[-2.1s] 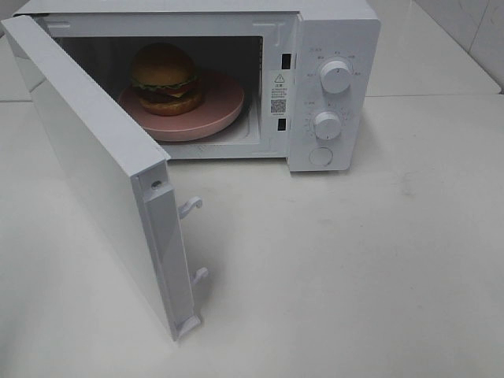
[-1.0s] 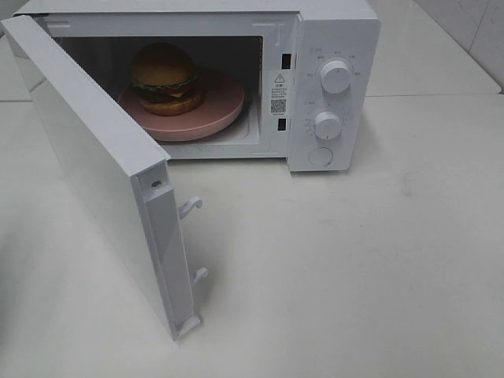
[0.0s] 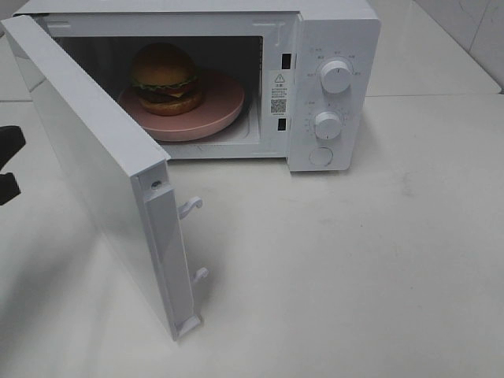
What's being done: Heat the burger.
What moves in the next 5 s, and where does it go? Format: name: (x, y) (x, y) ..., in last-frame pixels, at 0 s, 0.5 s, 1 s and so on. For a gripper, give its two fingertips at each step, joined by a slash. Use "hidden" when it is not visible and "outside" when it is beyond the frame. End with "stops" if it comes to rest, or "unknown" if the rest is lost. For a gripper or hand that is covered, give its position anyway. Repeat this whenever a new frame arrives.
white microwave door: (104, 169) (128, 151) (155, 125) (164, 105) (164, 97) stops
left gripper: (19, 132)/(23, 140) (82, 119)/(86, 126) (126, 101)/(130, 107) (160, 85)/(166, 90) (193, 85)/(199, 89) (209, 99)/(215, 102) (213, 122)/(219, 126) (210, 181)/(215, 182) (175, 245)/(180, 240) (33, 228)/(41, 219) outside

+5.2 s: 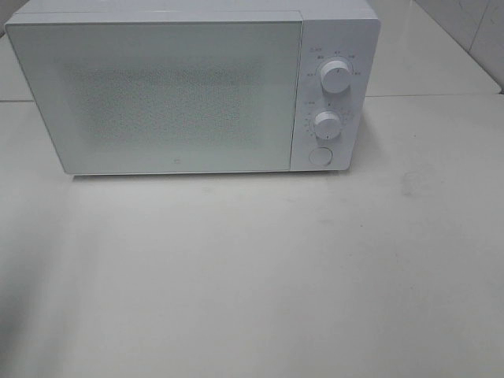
right gripper: outside outside outside outside outside outside outside outside (456, 124)/(498, 111) (439, 132)/(490, 122) (428, 147)/(486, 142)

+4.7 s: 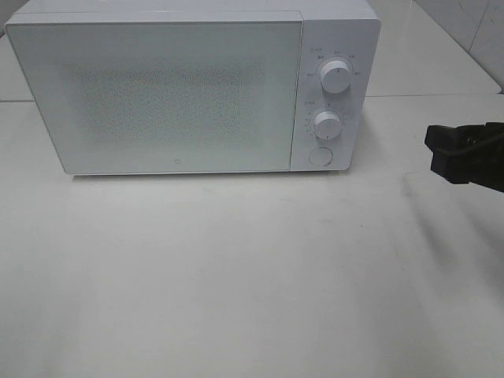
right gripper: (428, 136)/(484, 130) (428, 154)/(488, 150) (419, 162)/(482, 158) (390, 153)/(455, 150) (383, 132)/(449, 132) (341, 157)/(398, 156) (326, 139)/(379, 139) (314, 126)/(364, 126) (306, 120)/(353, 120) (304, 122)/(349, 122) (311, 125)/(341, 125)

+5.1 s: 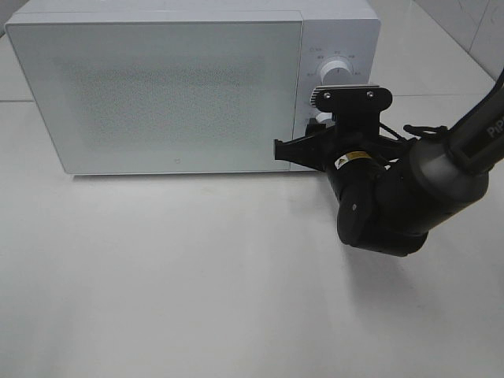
right gripper: (313, 125)/(339, 125) (313, 124)/(339, 126) (315, 121)/(337, 129) (320, 115)/(331, 135) (324, 112)/(325, 138) (328, 111)/(319, 138) (327, 111)/(319, 139) (326, 110)/(318, 144) (323, 111)/(319, 164) (313, 145)/(329, 181) (349, 212)/(365, 175)

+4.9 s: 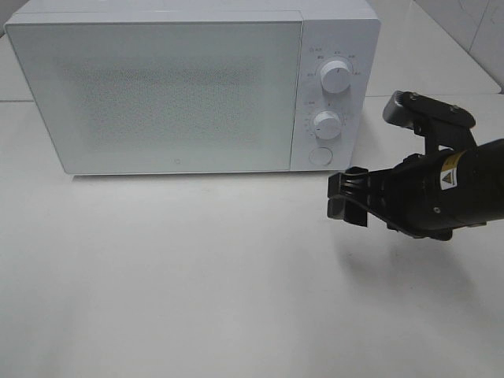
right gripper: (332, 209)/(348, 173) (415, 223)/(431, 180) outside outside outside outside outside (481, 158)/(490, 147) (441, 145)/(455, 136) (390, 128)/(411, 123) (358, 150)/(371, 148)

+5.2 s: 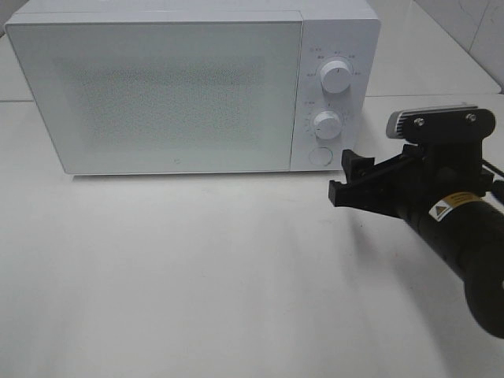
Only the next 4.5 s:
white microwave door: (164, 94) (164, 94) (164, 94) (164, 94) (164, 94) (164, 94) (164, 94) (164, 94) (160, 107) (155, 127)
right gripper: (345, 159)/(355, 158) (340, 183)/(346, 185) (350, 183)/(353, 189) (359, 183)/(360, 193) (345, 173)/(346, 182) (336, 158)/(337, 166) (322, 158)/(323, 165) (319, 155)/(320, 161) stops

